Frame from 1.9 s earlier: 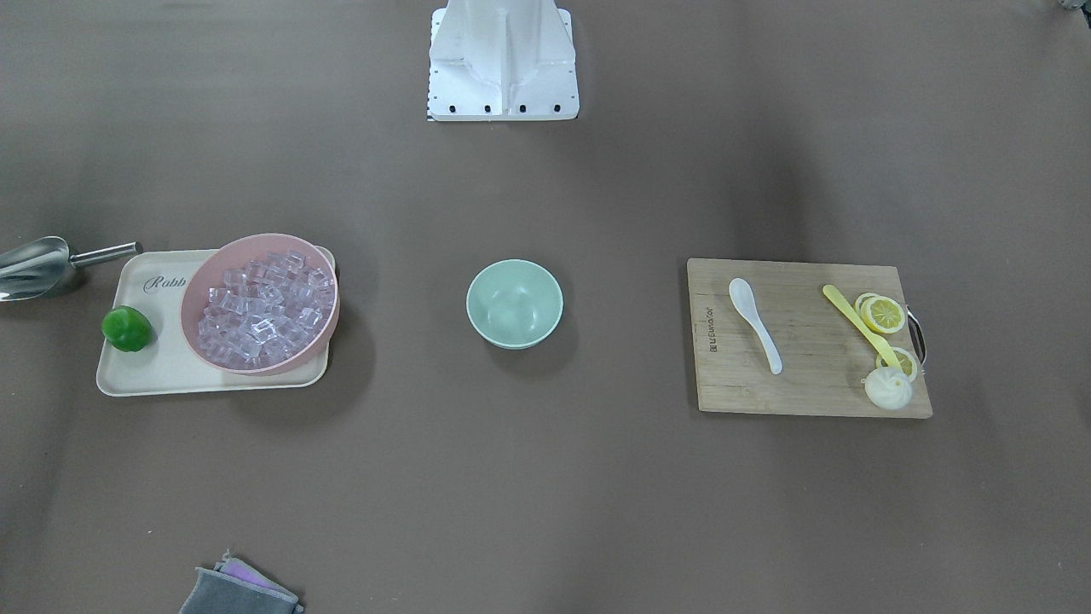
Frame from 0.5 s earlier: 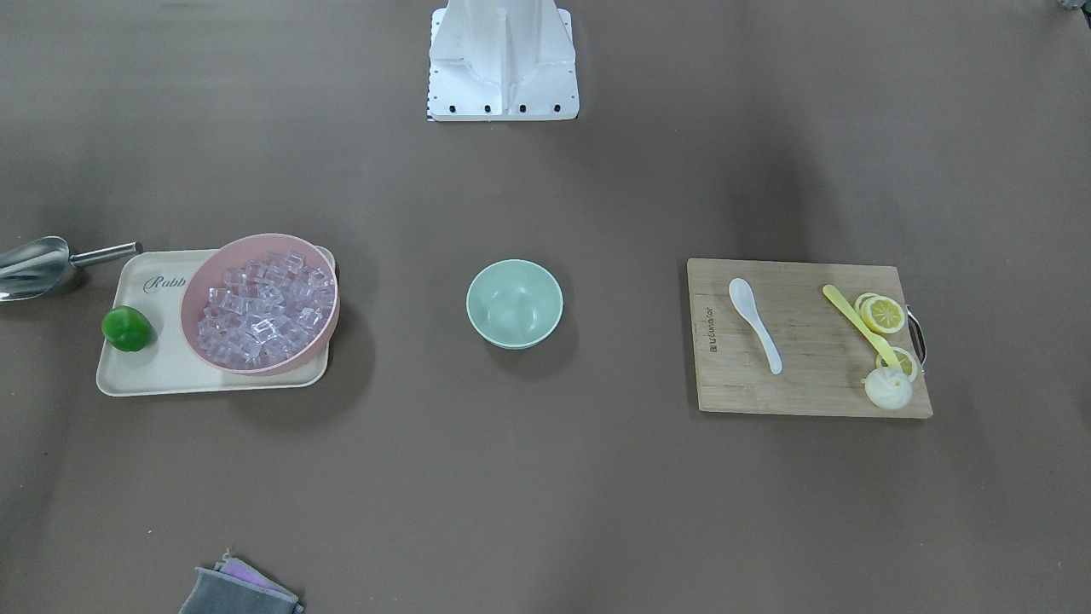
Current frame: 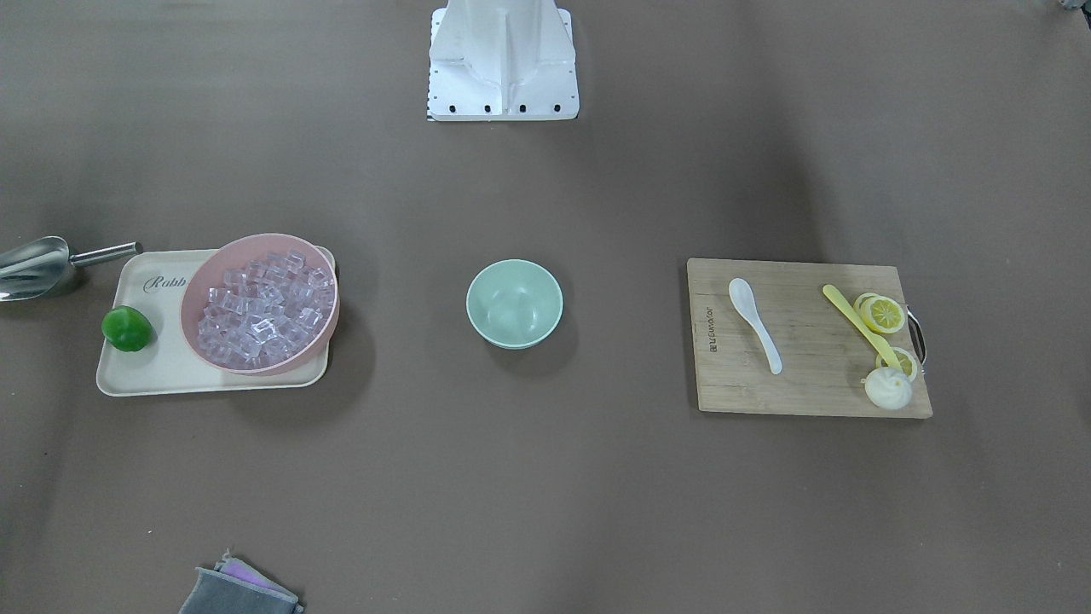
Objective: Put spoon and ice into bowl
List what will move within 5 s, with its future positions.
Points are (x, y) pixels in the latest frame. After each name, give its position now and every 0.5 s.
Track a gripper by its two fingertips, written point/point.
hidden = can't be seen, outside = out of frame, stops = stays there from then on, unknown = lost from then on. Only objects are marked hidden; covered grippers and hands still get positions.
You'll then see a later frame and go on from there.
white spoon: (753, 322) (753, 322) (753, 322) (753, 322) (753, 322) (732, 325) (698, 330) (664, 335) (610, 333) (554, 329) (518, 342)
robot's left gripper: outside outside/(1052, 251) (944, 306)/(895, 309) (816, 322)/(765, 331) (778, 327)/(748, 333) (771, 330)/(748, 334) (755, 333)/(747, 334) (673, 333)/(668, 334) (571, 320)/(567, 320) (529, 322)/(524, 322) (528, 322)/(511, 321)
robot's right gripper: outside outside outside (129, 279)/(46, 296) (222, 279)/(143, 297) (255, 273)/(179, 291) (260, 272)/(184, 289) (278, 278)/(202, 295) (298, 304)/(226, 322) (303, 317)/(234, 333) (291, 326)/(226, 339)

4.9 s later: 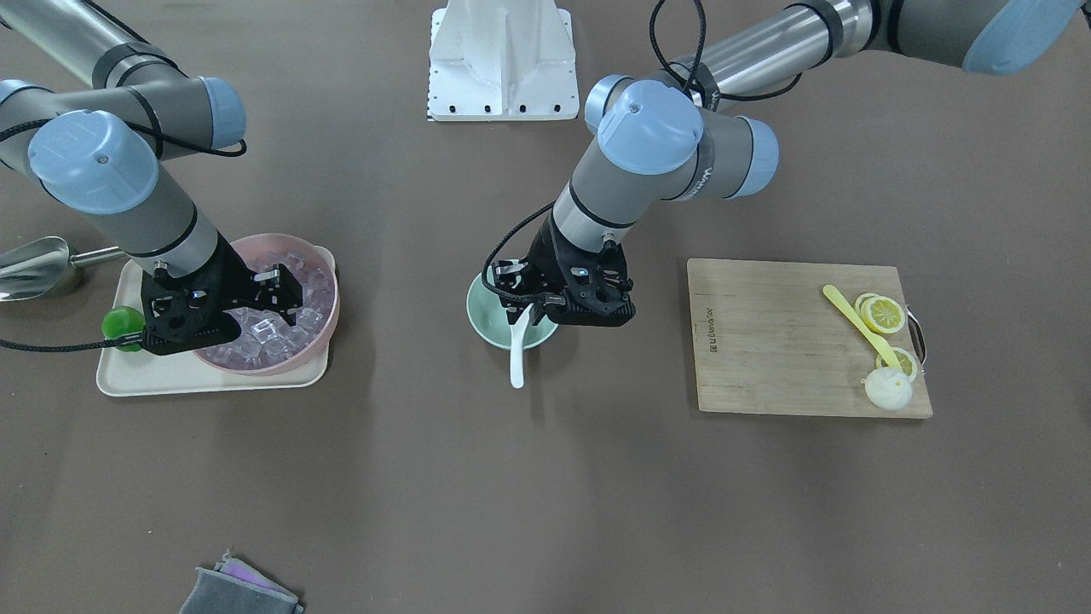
clear ice cube: (262, 329) (261, 330) (259, 332) (257, 332) (262, 327) (302, 313) (368, 297) (487, 283) (498, 303) (503, 312) (503, 312)
robot's left gripper: (524, 322)/(515, 321) (550, 320)/(494, 316) (551, 320)/(494, 316) (550, 318)/(493, 313) (550, 318)/(493, 312) (556, 319)/(499, 314) (685, 329)/(627, 319) (799, 335)/(739, 324) (838, 328)/(779, 317) (969, 320)/(904, 306) (1065, 283)/(997, 270)
robot's right gripper: (292, 324)/(226, 338) (286, 332)/(228, 342) (282, 333)/(231, 342) (268, 335)/(247, 339) (268, 328)/(247, 332) (268, 318)/(247, 322) (390, 296)/(369, 299) (504, 290)/(486, 291) (504, 294)/(450, 298) (286, 308)/(213, 317) (36, 317)/outside

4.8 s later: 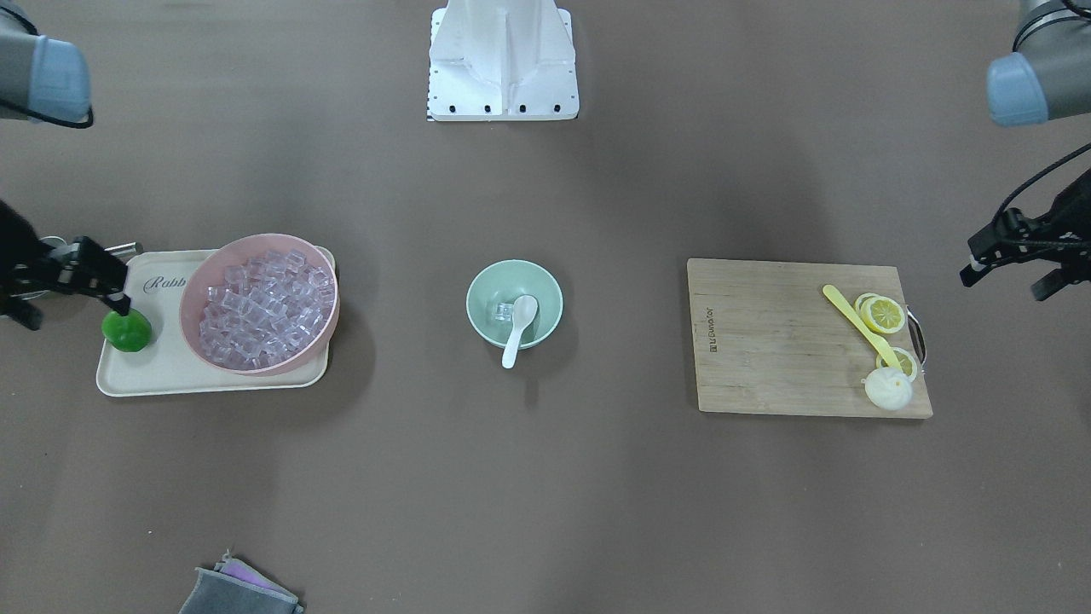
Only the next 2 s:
robot's left gripper: (1029, 298)/(962, 284) outside/(1053, 252) outside outside outside
robot's right gripper: (134, 313)/(51, 326) outside outside outside outside

